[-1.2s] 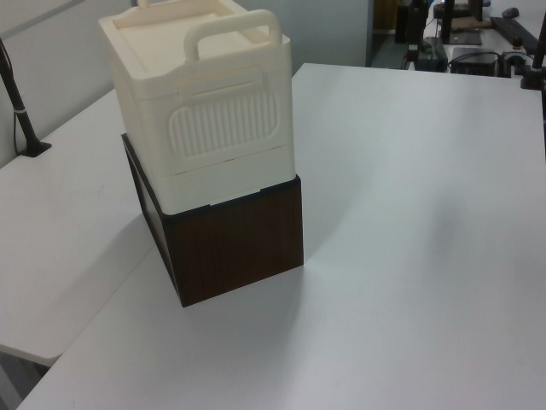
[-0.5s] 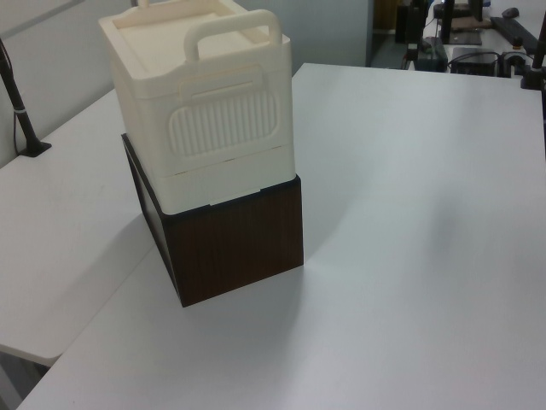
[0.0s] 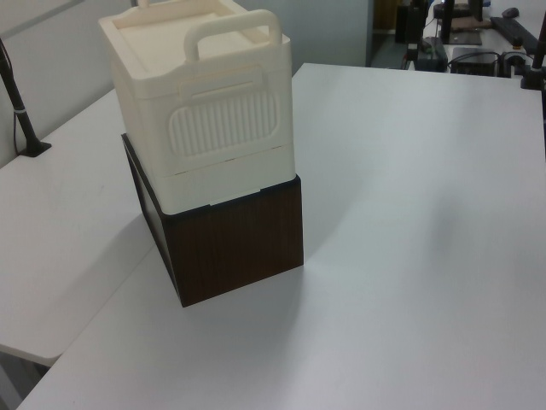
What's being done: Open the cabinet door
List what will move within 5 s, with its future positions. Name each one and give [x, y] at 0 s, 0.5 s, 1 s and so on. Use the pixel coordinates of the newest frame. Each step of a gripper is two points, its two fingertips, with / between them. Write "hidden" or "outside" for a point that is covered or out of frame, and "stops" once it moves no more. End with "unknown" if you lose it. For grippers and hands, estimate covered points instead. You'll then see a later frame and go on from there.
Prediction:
gripper: [418, 42]/[413, 58] [418, 38]/[412, 55] [418, 38]/[413, 54] [413, 38]/[411, 54] [385, 37]/[384, 47] [358, 41]/[361, 48] [318, 63]/[323, 70] [286, 79]/[292, 87] [282, 85]/[286, 91] [285, 86]/[287, 89] [327, 72]/[329, 74]

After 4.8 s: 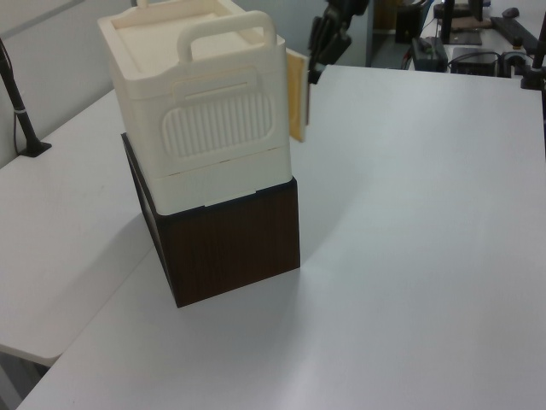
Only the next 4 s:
cream cabinet door: [282, 84] [296, 76] [307, 69] [309, 66] [309, 64] [308, 59] [301, 49] [288, 43] [292, 44]
gripper: [307, 80]/[309, 82] [350, 54]/[353, 59] [376, 6]/[374, 15] outside/[369, 5] [353, 9]/[345, 16] [344, 27]/[335, 38] [364, 15]/[350, 27] outside [425, 13]/[412, 29]

